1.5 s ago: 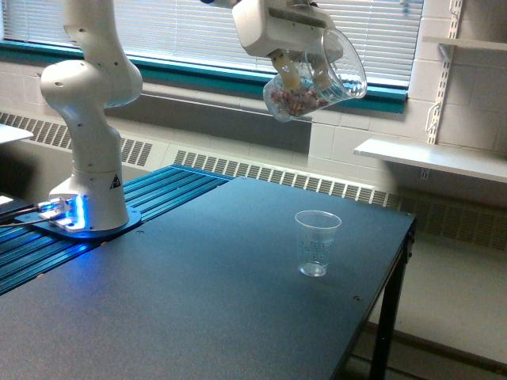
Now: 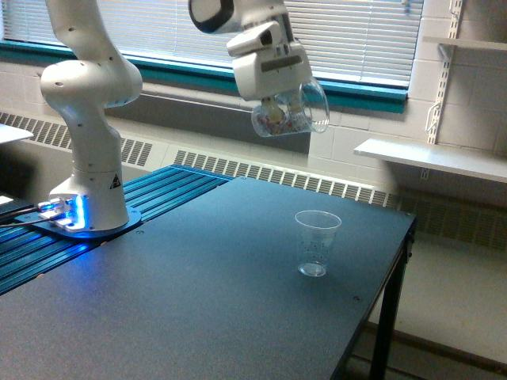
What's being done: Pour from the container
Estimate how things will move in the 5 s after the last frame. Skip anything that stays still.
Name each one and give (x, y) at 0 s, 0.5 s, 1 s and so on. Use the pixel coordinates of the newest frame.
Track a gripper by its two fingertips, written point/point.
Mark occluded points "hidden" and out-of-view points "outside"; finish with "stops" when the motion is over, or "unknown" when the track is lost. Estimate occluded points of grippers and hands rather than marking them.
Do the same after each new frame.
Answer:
clear plastic container: (292, 110) (282, 122) (271, 144) (269, 164) (278, 170) (290, 170) (297, 169) (292, 173) (288, 176) (294, 168) (292, 169)
wrapped candies: (279, 124) (270, 133) (260, 151) (257, 171) (267, 174) (283, 175) (293, 177) (289, 183) (288, 188) (304, 218) (314, 249)
gripper: (287, 117)/(289, 116) (280, 127)/(281, 126) (268, 148)/(270, 147) (264, 169)/(265, 168) (274, 172)/(276, 171) (286, 171)/(288, 170) (295, 169)/(296, 168) (286, 177)/(288, 176) (282, 176)/(284, 175) (287, 169)/(289, 167) (285, 170)/(287, 169)

